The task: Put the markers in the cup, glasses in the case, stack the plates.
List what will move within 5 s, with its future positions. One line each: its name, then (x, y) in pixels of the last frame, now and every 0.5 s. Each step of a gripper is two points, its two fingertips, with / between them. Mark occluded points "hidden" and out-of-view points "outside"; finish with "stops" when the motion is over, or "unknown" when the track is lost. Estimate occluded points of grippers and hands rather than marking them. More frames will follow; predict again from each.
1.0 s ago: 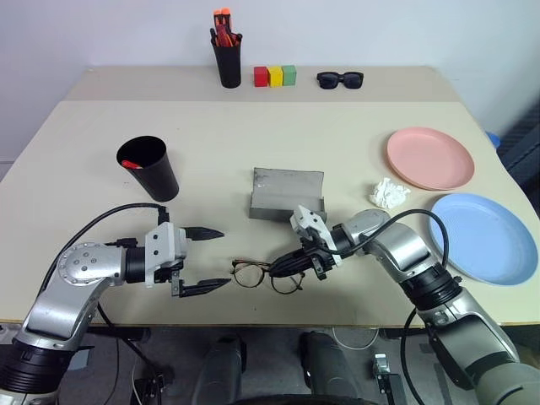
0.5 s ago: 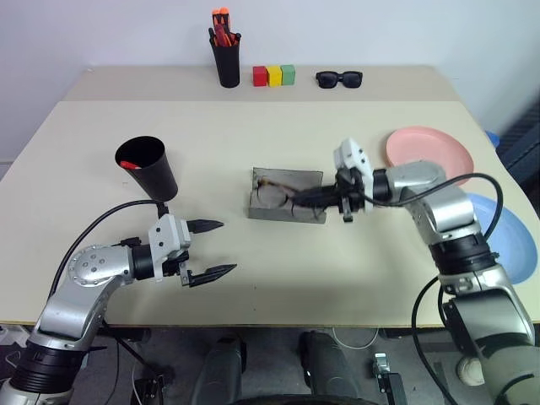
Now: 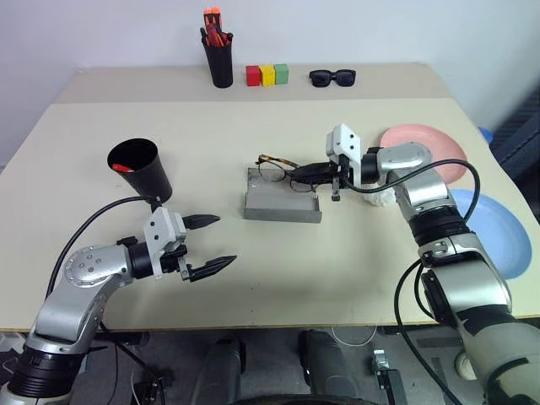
thin-framed eyeglasses: (288, 174) (284, 193) (284, 204) (288, 204) (288, 204) (288, 204) (288, 204) (288, 204) (288, 204) (288, 204) (293, 212)
gray glasses case: (288, 197) (288, 197) (288, 197) (288, 197) (288, 197) (288, 197) (291, 198) (291, 198) (291, 198) (291, 198) (296, 211)
left gripper: (221, 218)/(237, 256) (219, 219)/(236, 258) (218, 202)/(237, 236) (230, 154)/(242, 172) (261, 127)/(263, 131) (277, 159)/(278, 162) (282, 175)/(283, 179) (289, 167)/(291, 170) (290, 167)/(292, 170) (287, 163)/(289, 166) (289, 182)/(292, 186)
right gripper: (287, 172)/(287, 175) (285, 183)/(288, 202) (297, 184)/(297, 216) (341, 186)/(327, 220) (391, 217)/(361, 245) (396, 211)/(361, 238) (395, 202)/(360, 230) (398, 209)/(363, 235) stops

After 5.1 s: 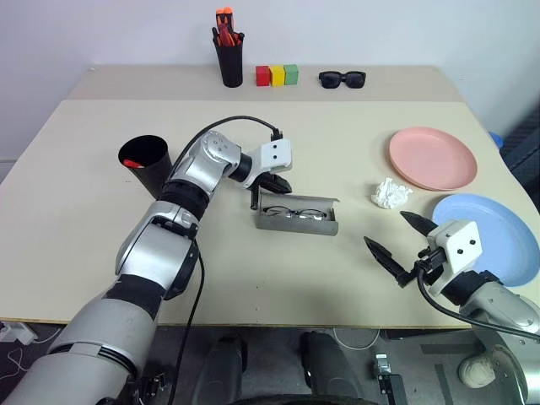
gray glasses case: (297, 214) (297, 224) stops
blue plate: (484, 239) (484, 239) (484, 239) (486, 237) (507, 195) (470, 159) (437, 154) (428, 153) stops
crumpled white tissue: (390, 194) (390, 194) (390, 194) (390, 194) (390, 194) (390, 194) (390, 194) (389, 193) (389, 181) (416, 137) (415, 142)
left gripper: (290, 187)/(293, 191) (297, 196)/(299, 200) (313, 200)/(309, 230) (319, 202)/(312, 246) (313, 198)/(309, 243) (307, 192)/(307, 234) (297, 186)/(303, 227) (292, 183)/(300, 223) (283, 177)/(292, 217) (278, 177)/(290, 216) (263, 169)/(282, 205)
right gripper: (400, 212)/(364, 236) (429, 212)/(388, 231) (457, 237)/(415, 249) (452, 241)/(432, 247) (462, 197)/(453, 202) (430, 166)/(422, 171) (416, 151)/(393, 168) (402, 179)/(377, 194) (396, 179)/(371, 192) (423, 140)/(401, 147) (437, 124)/(409, 135)

